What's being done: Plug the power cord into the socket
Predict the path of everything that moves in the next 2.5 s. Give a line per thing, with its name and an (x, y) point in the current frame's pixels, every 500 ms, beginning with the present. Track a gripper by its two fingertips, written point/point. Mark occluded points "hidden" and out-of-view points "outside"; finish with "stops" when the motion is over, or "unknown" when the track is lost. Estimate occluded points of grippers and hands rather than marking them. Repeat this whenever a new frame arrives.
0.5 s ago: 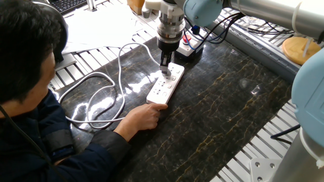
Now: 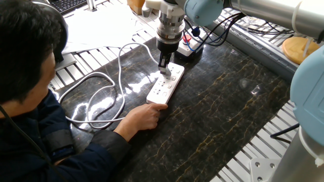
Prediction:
gripper: (163, 73)/(165, 67) (163, 72)/(164, 68) (162, 70)/(162, 70) (161, 74)/(164, 64) (163, 67)/(164, 59) (155, 42)/(155, 42)

